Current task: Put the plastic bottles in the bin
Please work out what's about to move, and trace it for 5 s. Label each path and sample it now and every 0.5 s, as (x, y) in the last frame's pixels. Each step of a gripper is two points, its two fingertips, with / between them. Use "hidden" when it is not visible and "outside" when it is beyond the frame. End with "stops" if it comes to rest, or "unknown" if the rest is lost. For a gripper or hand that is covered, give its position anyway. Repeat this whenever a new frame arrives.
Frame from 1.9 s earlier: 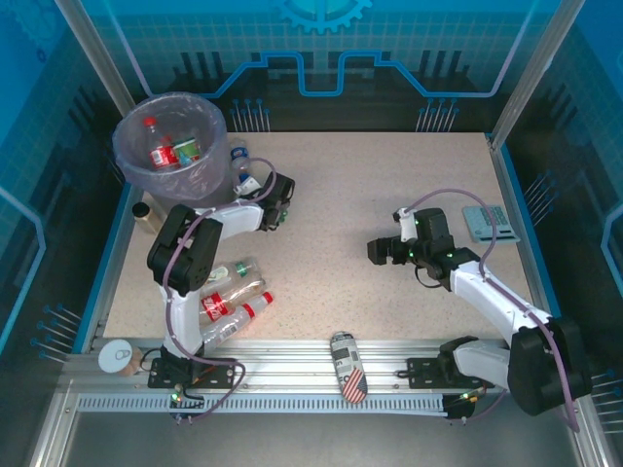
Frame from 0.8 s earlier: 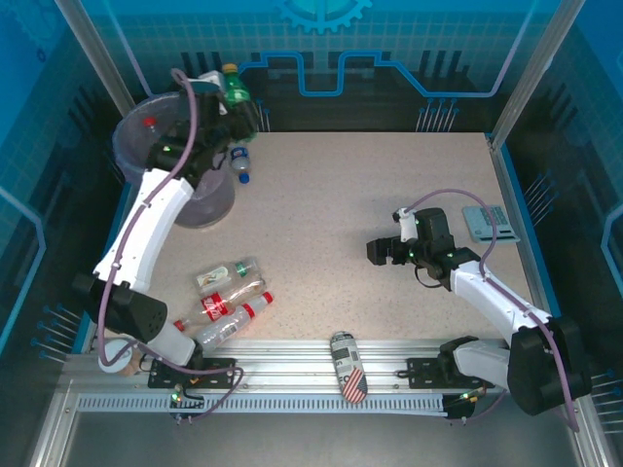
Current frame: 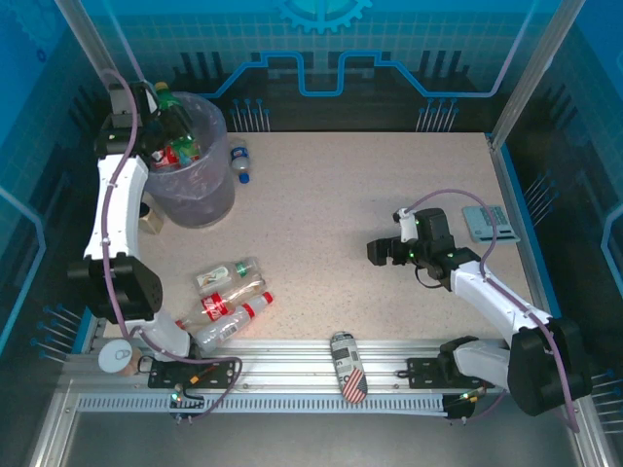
green bottle with yellow cap: (176, 124) (182, 136) (195, 144) (202, 150) hidden (202, 152) (202, 152) (202, 152) (198, 153) (194, 153) (191, 154)
gray bin with plastic liner: (175, 159) (175, 159) (175, 159) (175, 159) (175, 159) (175, 159) (175, 159) (174, 159) (170, 160) (165, 161) (161, 161)
second Coca-Cola bottle: (163, 151) (163, 154) (160, 155) (156, 155) (152, 155) (152, 155) (152, 155) (151, 155) (147, 156) (142, 157) (138, 158)
robot's left gripper: (166, 129)/(183, 119) (174, 146)/(190, 138) (171, 153)/(199, 140) (157, 142)/(189, 127) (192, 102)/(239, 102) (286, 115)/(322, 129) (259, 139)/(289, 147) (241, 153)/(270, 159) (231, 166)/(260, 168) (228, 173)/(254, 170) (230, 175)/(245, 172)

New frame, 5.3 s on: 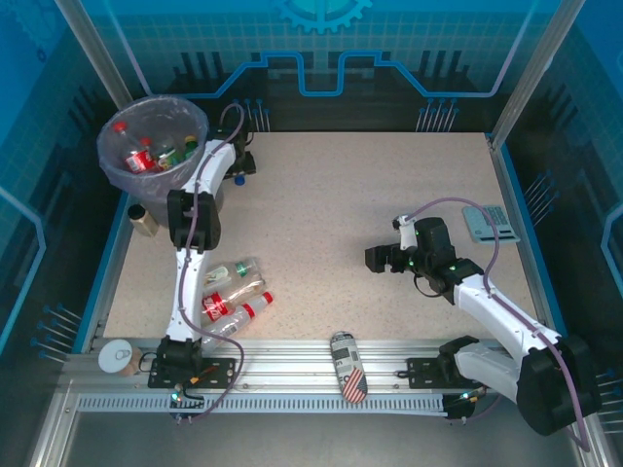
small bottle with blue cap: (239, 162) (266, 162) (266, 116) (233, 118) (192, 134) (168, 144) hidden hidden hidden hidden hidden
robot's left gripper: (231, 176)/(246, 173) (255, 178)/(269, 178) (262, 139)/(279, 139) (160, 133)/(177, 126) (160, 160)/(175, 152) (159, 163)/(183, 151) (150, 153)/(184, 143) (215, 167)/(252, 177) (244, 241)/(273, 251) (222, 265)/(256, 268) (196, 282)/(232, 271)
robot's right gripper: (369, 253)/(398, 247) (368, 254)/(397, 249) (367, 251)/(396, 246) (362, 245)/(391, 239) (361, 246)/(390, 239) (360, 245)/(388, 238) (358, 242)/(387, 235) (356, 237)/(384, 230) (357, 237)/(385, 230) (357, 238)/(386, 230) (354, 241)/(382, 234)

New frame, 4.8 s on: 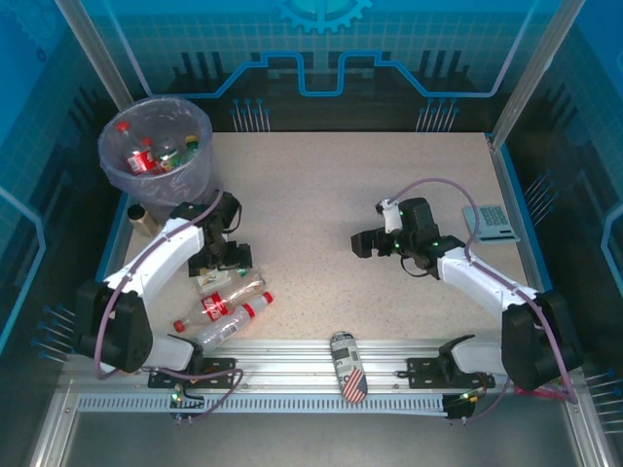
clear bottle with green neck band: (224, 275) (225, 276) (230, 264) (247, 240) (259, 224) (261, 222) (267, 208) (269, 164) (180, 130) (166, 133) (167, 141)
large Coca-Cola bottle: (222, 303) (222, 303) (224, 305) (224, 305) (223, 304) (219, 296) stops
robot's left gripper: (206, 272)/(242, 268) (192, 291)/(225, 274) (214, 288)/(246, 272) (253, 243)/(287, 236) (240, 237)/(272, 230) (245, 241)/(272, 230) (261, 230)/(281, 224) (267, 171)/(284, 167) (176, 145)/(188, 132) (163, 145)/(173, 131) (165, 155)/(176, 142)
robot's right gripper: (355, 240)/(383, 233) (353, 242)/(381, 235) (353, 240)/(380, 233) (354, 238)/(382, 231) (357, 237)/(385, 230) (360, 241)/(389, 233) (360, 242)/(388, 235) (362, 240)/(392, 234) (365, 241)/(394, 236) stops

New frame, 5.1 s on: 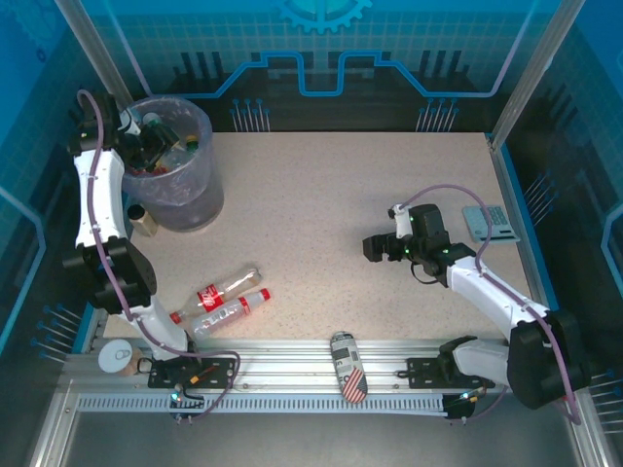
large Coca-Cola bottle: (217, 294) (217, 294) (217, 294) (217, 294) (217, 294) (217, 294) (217, 294) (235, 300) (252, 305) (247, 303) (242, 302)
clear bottle with red cap and round logo: (229, 312) (229, 312) (229, 312) (229, 312) (229, 312) (229, 312) (229, 312) (259, 329) (290, 345) (315, 349) (321, 348)
robot's left gripper: (165, 156)/(176, 143) (158, 162)/(180, 140) (149, 151)/(172, 137) (137, 138)/(171, 129) (218, 197)/(254, 209) (213, 270)/(249, 279) (218, 280)/(253, 286) (233, 283)/(263, 288) (264, 270)/(284, 271) (253, 271)/(272, 270) (248, 270)/(267, 266)
robot's right gripper: (367, 244)/(397, 238) (367, 241)/(396, 235) (367, 242)/(396, 236) (367, 242)/(396, 236) (364, 240)/(393, 235) (361, 241)/(389, 236) (362, 240)/(390, 235) (363, 238)/(392, 234) (363, 242)/(391, 238) (315, 309)/(337, 301) (304, 329)/(326, 320)

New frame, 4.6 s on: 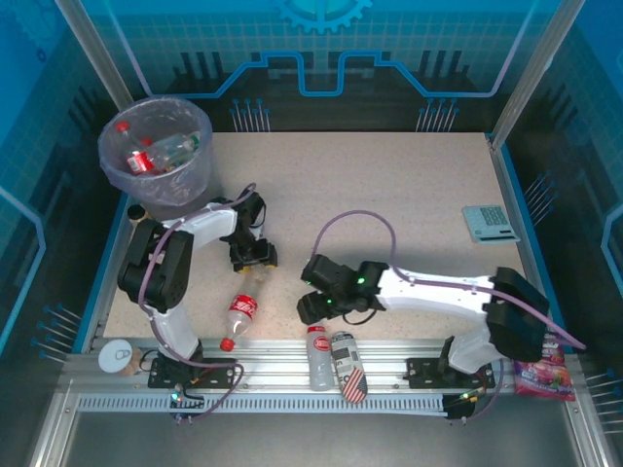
large Coca-Cola bottle: (244, 303) (242, 301) (244, 295) (252, 279) (257, 272) (260, 270) (265, 279) (268, 268) (269, 259) (270, 250) (224, 151)
clear bottle with red cap and round logo: (319, 349) (321, 348) (324, 326) (330, 273) (339, 252) (351, 253) (352, 254) (356, 260) stops
robot's left gripper: (251, 271)/(270, 268) (246, 268)/(264, 264) (243, 265)/(262, 261) (250, 245)/(267, 241) (258, 207)/(273, 204) (251, 238)/(283, 244) (252, 263)/(282, 271) (261, 262)/(290, 270) (255, 266)/(284, 274) (263, 249)/(283, 253) (236, 140)/(255, 139)
robot's right gripper: (307, 313)/(328, 305) (304, 329)/(325, 321) (311, 304)/(323, 301) (320, 233)/(330, 234) (341, 214)/(350, 217) (350, 223)/(359, 226) (350, 224)/(360, 227) (354, 231)/(364, 234) (355, 229)/(365, 232) stops

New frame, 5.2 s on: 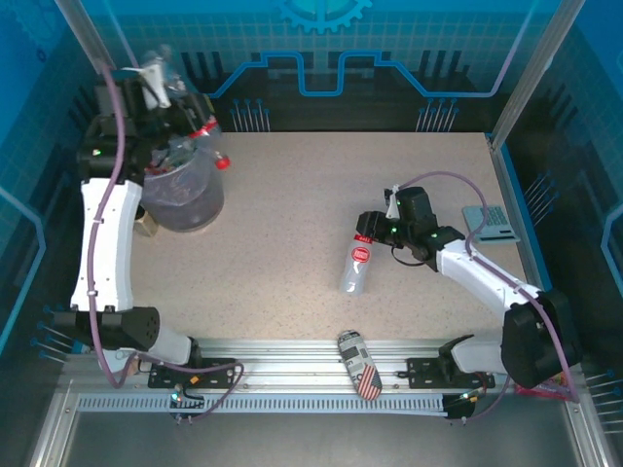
green bottle with yellow cap: hidden (192, 153) (192, 153) (197, 156) (208, 161) stops
clear bottle with green neck band: (172, 151) (172, 151) (177, 150) (183, 149) (194, 158) stops
large Coca-Cola bottle: (190, 106) (92, 79) (125, 100) (144, 117) (165, 131) (170, 131) (168, 132) (164, 132) (160, 136) (165, 144) (168, 149)
gray bin with plastic liner: (162, 161) (162, 161) (162, 161) (167, 163) (179, 168) stops
second Coca-Cola bottle: (139, 158) (139, 158) (139, 158) (143, 161) (156, 169) (156, 169) (156, 169) (156, 169) (154, 171) stops
robot's left gripper: (186, 111)/(205, 105) (86, 86)/(102, 72) (118, 99)/(137, 93) (138, 114)/(157, 113) (160, 142)/(192, 139) (145, 123)/(183, 119) (155, 138)/(183, 134) (156, 137)/(176, 134) (151, 149)/(175, 146) (145, 142)/(183, 137) (154, 146)/(175, 142)

